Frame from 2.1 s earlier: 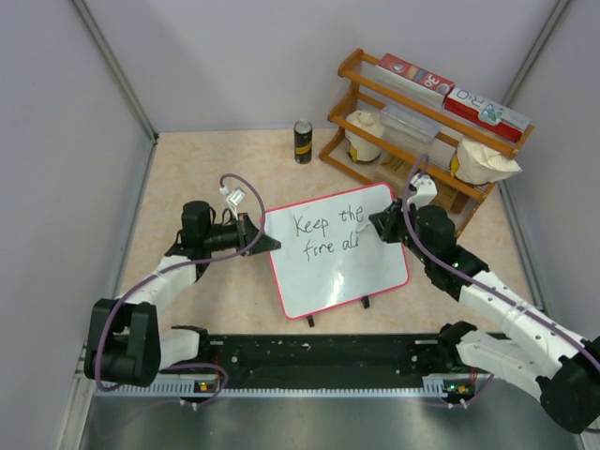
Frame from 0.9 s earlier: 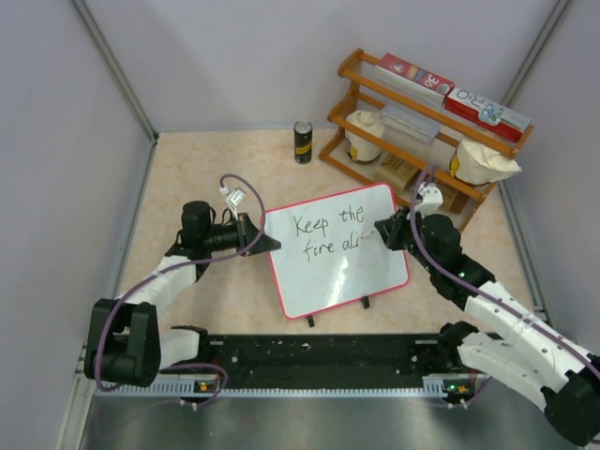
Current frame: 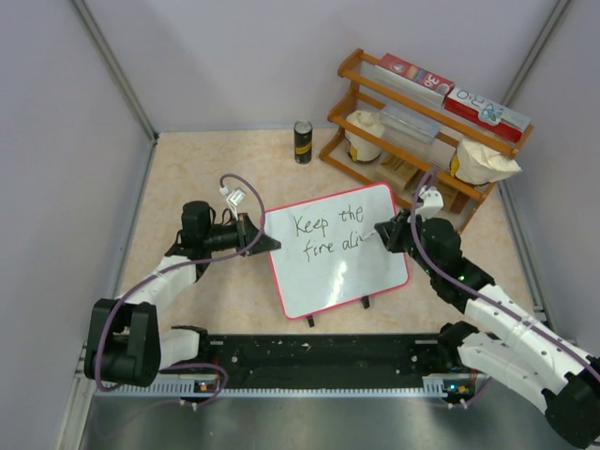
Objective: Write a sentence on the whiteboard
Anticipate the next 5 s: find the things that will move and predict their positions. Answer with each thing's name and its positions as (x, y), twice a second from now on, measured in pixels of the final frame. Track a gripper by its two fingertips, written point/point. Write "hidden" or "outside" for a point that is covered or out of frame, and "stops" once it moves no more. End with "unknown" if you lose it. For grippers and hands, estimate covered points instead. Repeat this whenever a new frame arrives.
white marker with black cap: (382, 229) (382, 231) (382, 228) (382, 224) (386, 222) (391, 222) (392, 224) (385, 225) stops
robot's right gripper: (379, 224)/(380, 224) (380, 227)/(381, 227) (379, 225)/(381, 225) (380, 219)/(381, 219) (385, 215)/(386, 215) (389, 217)/(390, 217) (391, 218)/(392, 218) (381, 219)/(383, 219) stops

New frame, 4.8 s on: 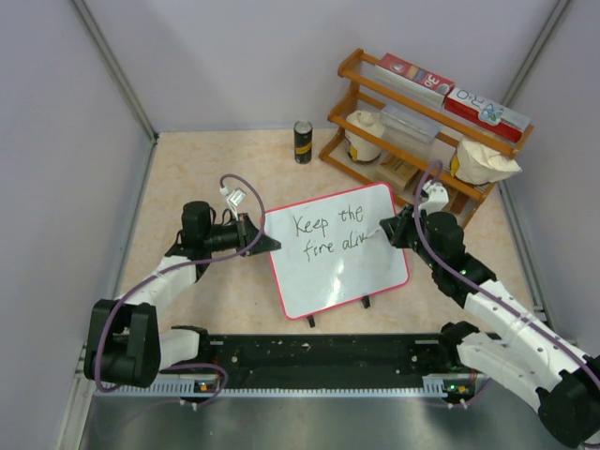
white marker with black cap: (386, 225) (387, 223) (386, 223) (385, 227) (387, 230) (391, 228) (394, 220) (394, 223) (394, 225) (406, 232) (397, 280)
robot's left gripper: (279, 245)/(279, 245) (279, 245)/(279, 245) (279, 245)/(279, 245) (279, 245)/(279, 245) (279, 245)/(279, 245) (279, 245)/(279, 245) (279, 245)/(279, 245) (268, 245)/(278, 247) (257, 237)/(276, 242) (248, 224)/(270, 231) (247, 215)/(268, 223)
robot's right gripper: (384, 221)/(385, 221) (385, 219)/(387, 219) (384, 218)/(385, 218) (382, 223)/(383, 223) (385, 226)/(386, 226) (389, 224)/(390, 224) (391, 214)/(393, 214) (391, 216)/(393, 216) (392, 219)/(393, 219) (403, 225)/(405, 225) (396, 276)/(397, 276)

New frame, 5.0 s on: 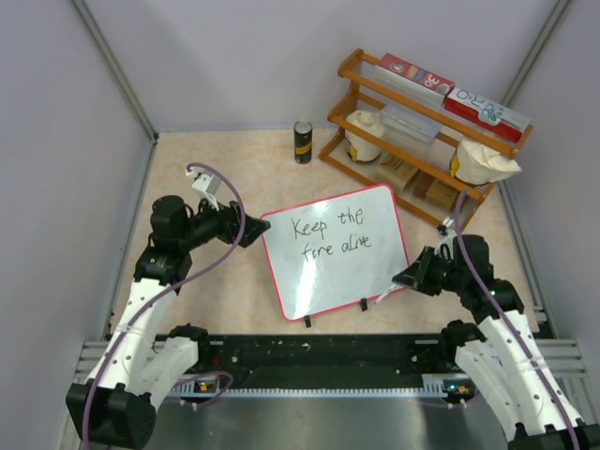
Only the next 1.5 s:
white marker with black cap: (397, 284) (394, 303) (388, 313) (386, 314)
robot's right gripper: (395, 278)/(396, 279) (391, 304)/(392, 305) (389, 287)/(404, 299) (387, 267)/(410, 282)

